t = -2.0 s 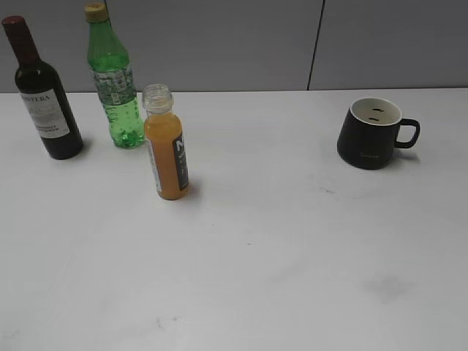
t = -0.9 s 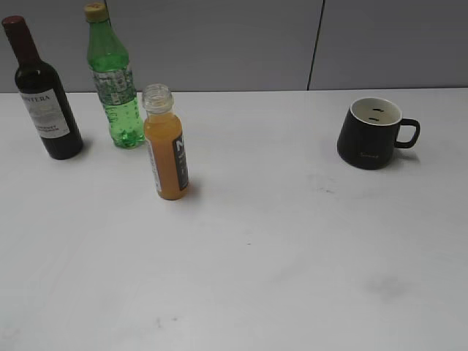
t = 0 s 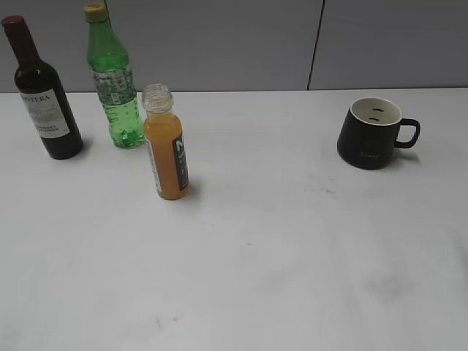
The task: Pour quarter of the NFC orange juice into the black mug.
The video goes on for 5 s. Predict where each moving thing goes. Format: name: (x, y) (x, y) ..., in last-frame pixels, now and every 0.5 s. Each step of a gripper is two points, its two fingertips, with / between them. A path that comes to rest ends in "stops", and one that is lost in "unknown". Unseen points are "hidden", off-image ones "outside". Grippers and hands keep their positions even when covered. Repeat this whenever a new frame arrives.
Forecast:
black mug: (373, 133) (373, 133) (373, 133) (373, 133) (373, 133) (373, 133) (373, 133) (374, 133) (376, 135) (375, 135) (355, 119)
robot's right gripper: outside (442, 113)/outside (418, 162)/(460, 162) (417, 147)/(456, 147) (409, 139)/(446, 138) (403, 135)/(438, 133) (402, 129)/(437, 127) (398, 127)/(431, 124) (404, 122)/(407, 122) (405, 120)/(408, 119) (382, 99)/(385, 98)

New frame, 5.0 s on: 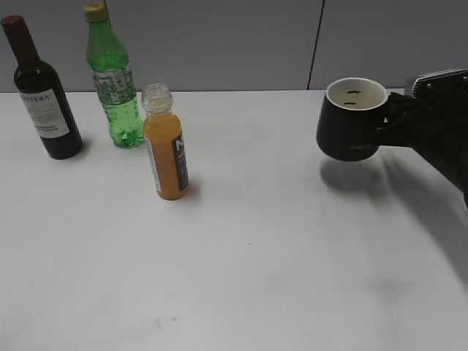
black mug: (355, 119) (268, 176) (234, 229) (219, 251) (217, 250) (213, 250) (209, 251) stops
robot's right gripper: (382, 99)/(385, 98) (291, 143)/(294, 141) (243, 197)/(246, 195) (241, 207)/(244, 205) (239, 207)/(241, 204) (229, 212)/(249, 198) (227, 216)/(256, 196) (244, 234)/(273, 210) (263, 206)/(296, 180) (295, 206)/(328, 176) (421, 305)/(450, 261)

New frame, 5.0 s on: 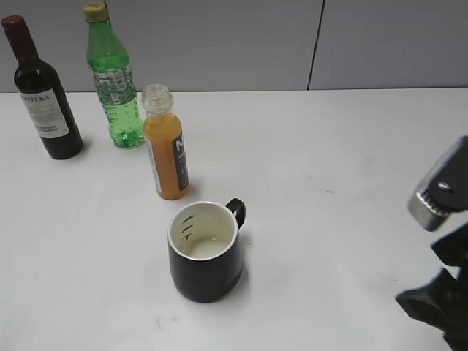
robot's right gripper: (407, 296)/(437, 254) outside outside stops

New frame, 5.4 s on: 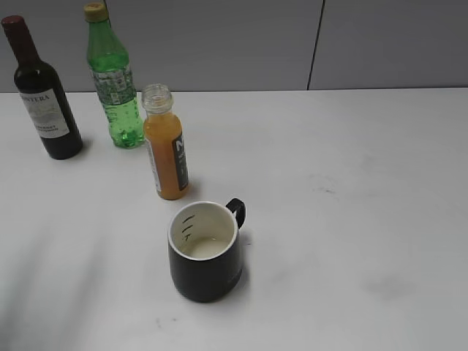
NFC orange juice bottle: (166, 144) (166, 144) (166, 144) (166, 144) (166, 144) (166, 144) (166, 144) (169, 140) (169, 139) (154, 138) (137, 137)
robot's left gripper: outside (68, 68)/(109, 84) (119, 119)/(155, 142) (117, 127)/(154, 147) (137, 138)/(171, 156) (159, 139)/(189, 157) (172, 142)/(200, 162) (182, 143)/(201, 158) (183, 143)/(202, 158) (159, 145)/(178, 160) (153, 139)/(172, 158)

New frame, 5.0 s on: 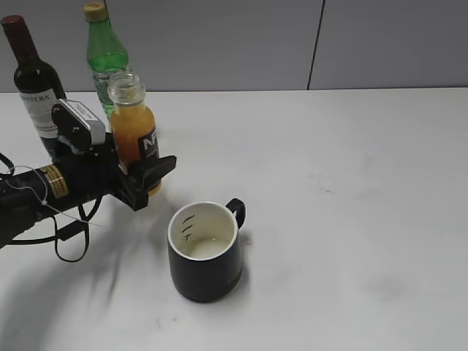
NFC orange juice bottle: (136, 137) (145, 145) (151, 158) (153, 162) (158, 167) (162, 171) (162, 173) stops
robot's left gripper: (154, 139)/(173, 159) (160, 141)/(176, 168) (164, 140)/(175, 171) (160, 134)/(168, 165) (162, 133)/(168, 163) (166, 133)/(170, 163) (166, 132)/(167, 160) stops

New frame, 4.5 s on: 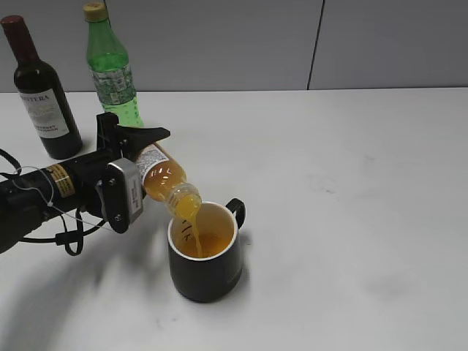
NFC orange juice bottle: (162, 175) (162, 175) (162, 175) (162, 175) (162, 175) (162, 174) (158, 167) (148, 161) (147, 152) (152, 139) (154, 137)
robot's left gripper: (166, 132)/(167, 160) (166, 132)/(167, 159) (166, 132)/(167, 159) (166, 132)/(167, 159) (166, 132)/(167, 159) (166, 132)/(166, 159) (165, 133)/(171, 163) (162, 163)/(180, 183) (158, 155)/(178, 169) (167, 142)/(186, 155) (165, 143)/(190, 161)

